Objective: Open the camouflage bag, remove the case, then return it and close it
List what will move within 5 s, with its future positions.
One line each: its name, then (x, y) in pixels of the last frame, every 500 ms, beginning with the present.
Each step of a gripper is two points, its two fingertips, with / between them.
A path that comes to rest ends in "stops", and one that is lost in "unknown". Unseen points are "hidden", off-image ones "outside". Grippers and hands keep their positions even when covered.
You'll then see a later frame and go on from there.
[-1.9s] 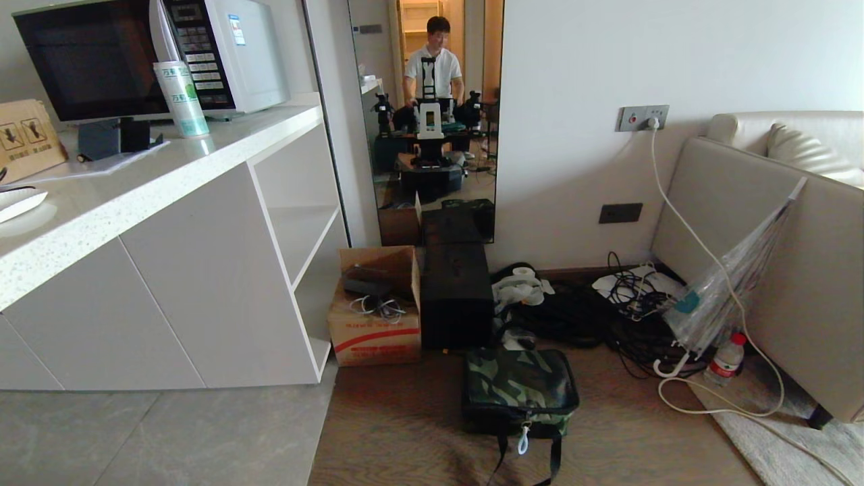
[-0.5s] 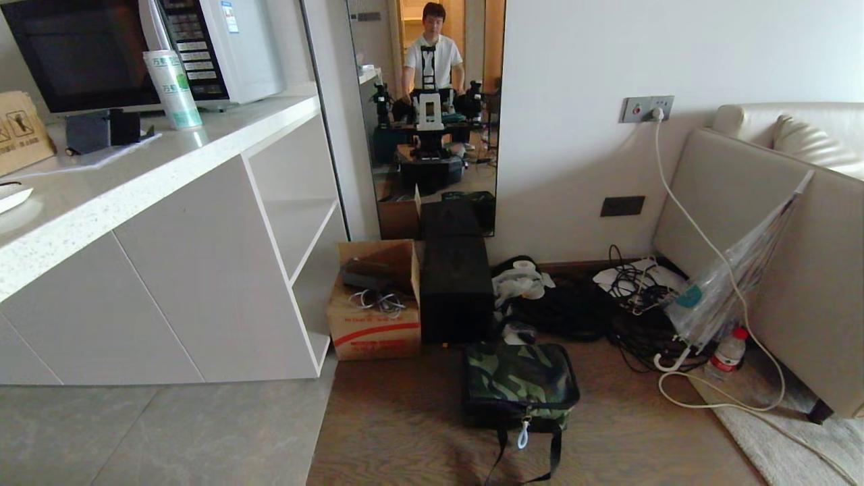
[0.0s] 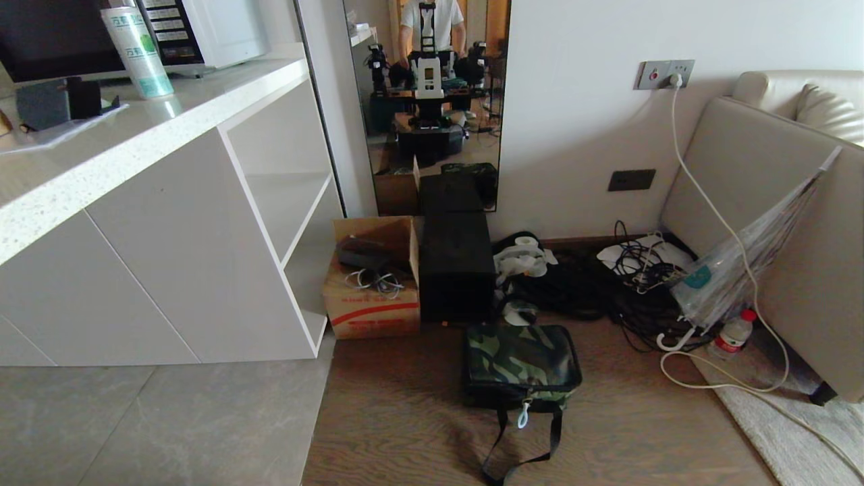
camouflage bag: (522, 369) (524, 347) (526, 328) (531, 308) (536, 288) (542, 269) (548, 248) (556, 228) (560, 221) (561, 223) (563, 233)

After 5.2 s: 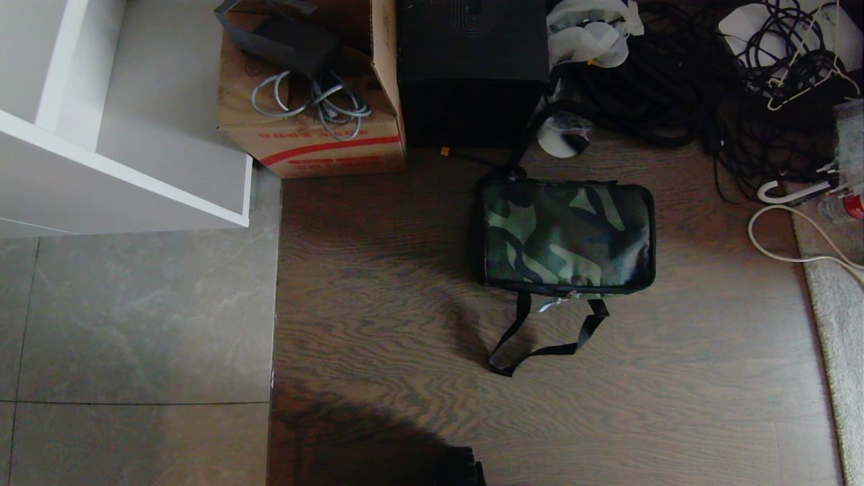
robot's right gripper: outside outside outside outside (758, 403)/(759, 403) (613, 341)/(614, 342) (567, 323)/(578, 324) (545, 309)/(574, 311) (529, 291)/(563, 293) (533, 292)/(571, 290) (537, 288)/(576, 285)

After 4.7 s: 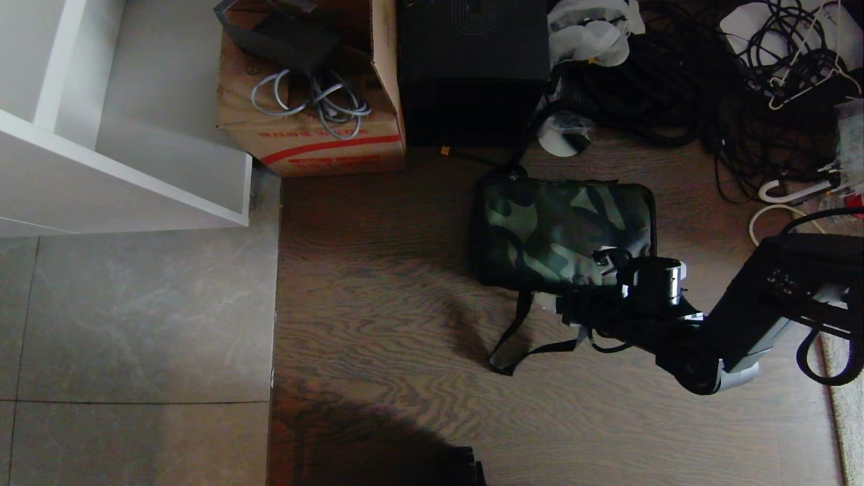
robot's right gripper: (535, 290)/(573, 287) (540, 288)/(579, 286) (539, 302)/(577, 296) (538, 293)/(577, 287) (548, 290)/(568, 286) (553, 290)/(563, 288) (560, 297)/(570, 295) (578, 293)/(586, 291) (591, 301)/(599, 298) (605, 305)/(613, 302) (615, 301)/(623, 298)

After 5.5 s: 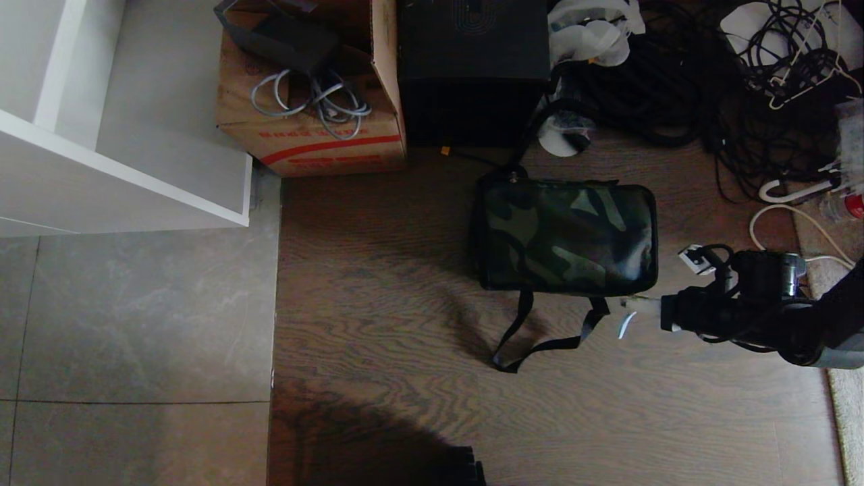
robot's right gripper: (628, 297)/(636, 295) (645, 298)/(653, 296) (655, 298)/(655, 298) (657, 289)/(657, 289) (658, 263)/(659, 263) (660, 250)/(661, 250) (669, 238)/(669, 238) (673, 213)/(674, 214) (669, 203)/(669, 203) (671, 194)/(671, 195) (673, 181)/(673, 182)

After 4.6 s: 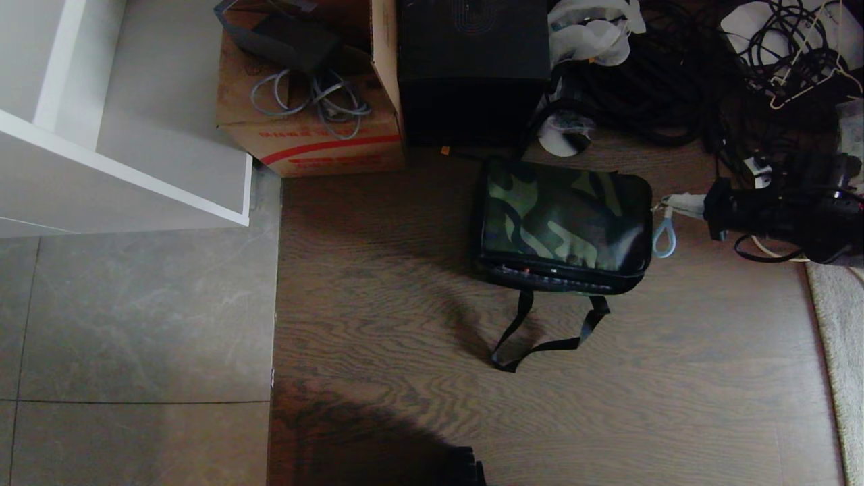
robot's right gripper: (671, 192)/(672, 193) (674, 177)/(674, 178) (679, 163)/(679, 164) (683, 152)/(684, 174) (671, 206)/(676, 235) (641, 232)/(650, 259) (623, 237)/(636, 263) (625, 221)/(634, 256) (624, 208)/(631, 247) (628, 213)/(631, 229) (632, 206)/(632, 208)

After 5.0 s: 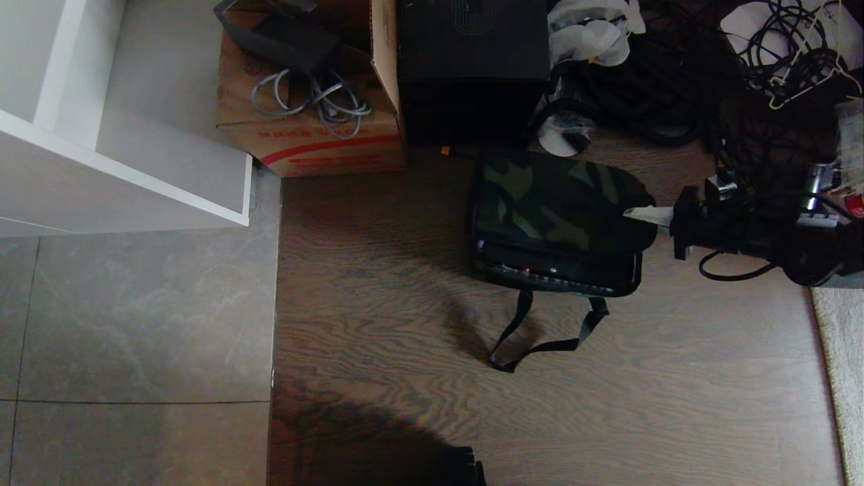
camouflage bag: (562, 224) (562, 223) (565, 217) (569, 202) (572, 188) (572, 180) stops
robot's right gripper: (632, 206)/(632, 208) (639, 181)/(639, 183) (657, 127)/(650, 161) (669, 103)/(656, 148) (683, 83)/(666, 132) (687, 81)/(669, 129) (681, 94)/(665, 141) (683, 120)/(664, 167) (695, 189)/(694, 192) (763, 318)/(763, 318) outside

